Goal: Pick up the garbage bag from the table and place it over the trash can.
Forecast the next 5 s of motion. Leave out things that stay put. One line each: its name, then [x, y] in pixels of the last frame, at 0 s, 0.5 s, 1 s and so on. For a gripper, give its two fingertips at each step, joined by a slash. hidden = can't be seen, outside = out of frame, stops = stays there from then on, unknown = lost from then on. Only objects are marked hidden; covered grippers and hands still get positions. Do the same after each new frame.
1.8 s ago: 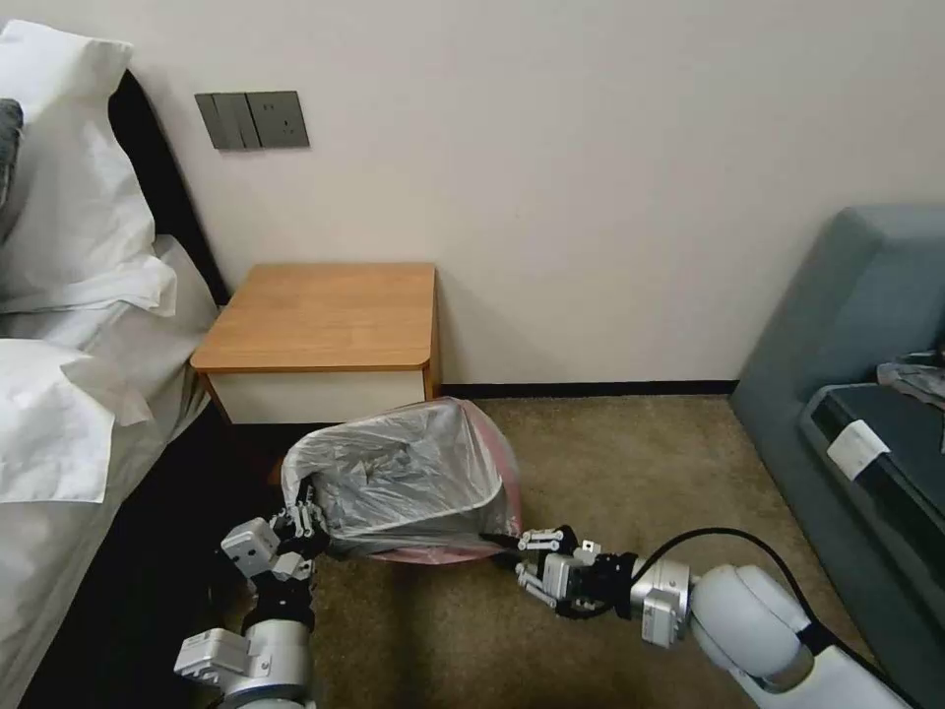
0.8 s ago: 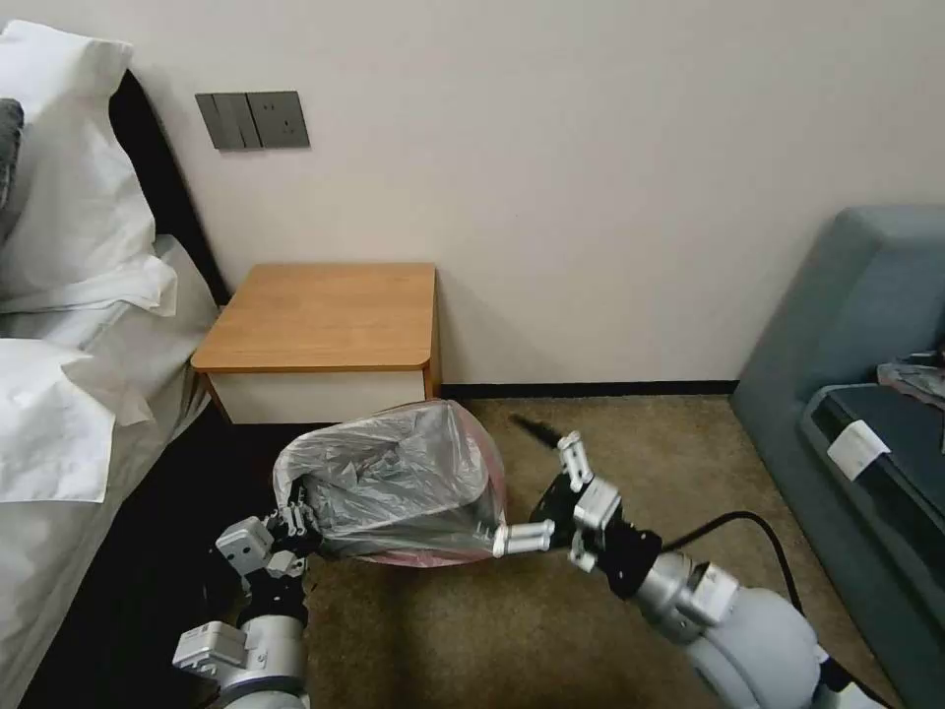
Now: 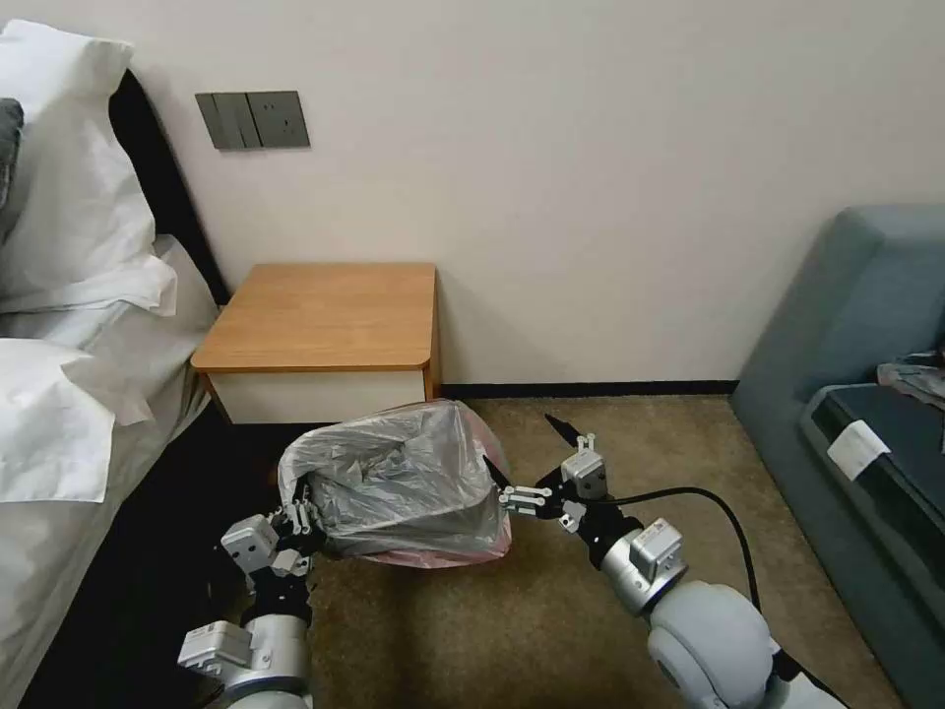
translucent gray garbage bag: [397, 484] [398, 485] [399, 486] [401, 484] [405, 479] [416, 473] [422, 468] [406, 461] [408, 476] [414, 494] [416, 497]
pale green trash can: [391, 489] [392, 490] [393, 490] [396, 489] [400, 483] [414, 476] [422, 472] [405, 465] [408, 480] [414, 497] [416, 500]
robot's left gripper: [296, 466]/[300, 464] [297, 466]/[301, 464] [296, 466]/[301, 464] [302, 468]/[307, 466] [304, 468]/[308, 466] [314, 459]/[318, 458] [333, 459]/[337, 457] [307, 453]/[311, 450] [304, 472]/[308, 470] [328, 463]/[333, 463] [336, 458]/[341, 458]
robot's right gripper: [547, 419]/[486, 459] [523, 440]/[477, 453] [502, 444]/[487, 448] [495, 443]/[495, 444] [503, 435]/[503, 435] [509, 435]/[509, 435] [519, 443]/[518, 443] [538, 460]/[520, 472] [582, 421]/[533, 460] [508, 377]/[465, 437] [438, 443]/[432, 460]

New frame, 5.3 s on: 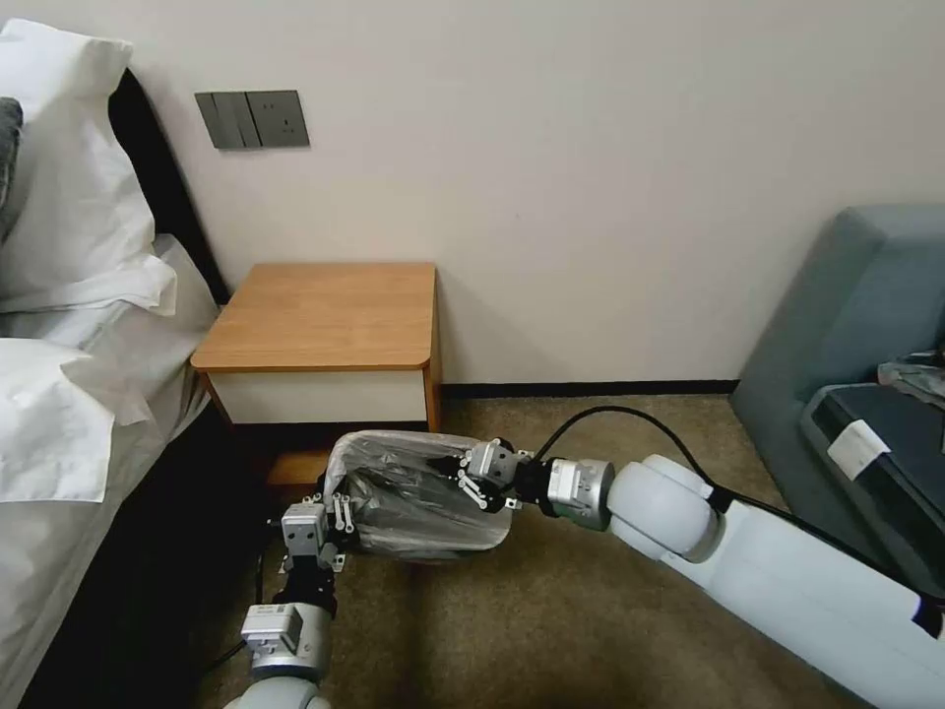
translucent gray garbage bag: [416, 495] [416, 502] [413, 503] [415, 510] [423, 524] [446, 558] [452, 564] [448, 572] stops
pale green trash can: [416, 498] [416, 505] [413, 506] [414, 513] [421, 527] [442, 565] [450, 574] [445, 578] stops
robot's left gripper: [337, 457]/[342, 457] [341, 459]/[346, 459] [333, 462]/[338, 462] [319, 471]/[324, 470] [333, 492]/[338, 490] [363, 522]/[368, 521] [372, 537]/[376, 535] [357, 544]/[383, 534] [324, 547]/[383, 525] [297, 495]/[363, 485] [298, 488]/[363, 487]
robot's right gripper: [432, 463]/[432, 463] [396, 494]/[396, 494] [365, 498]/[365, 498] [387, 472]/[387, 473] [503, 366]/[482, 378] [589, 376]/[535, 391] [583, 386]/[522, 404] [576, 385]/[515, 404] [584, 403]/[522, 419] [589, 457]/[523, 467] [624, 467]/[558, 473]

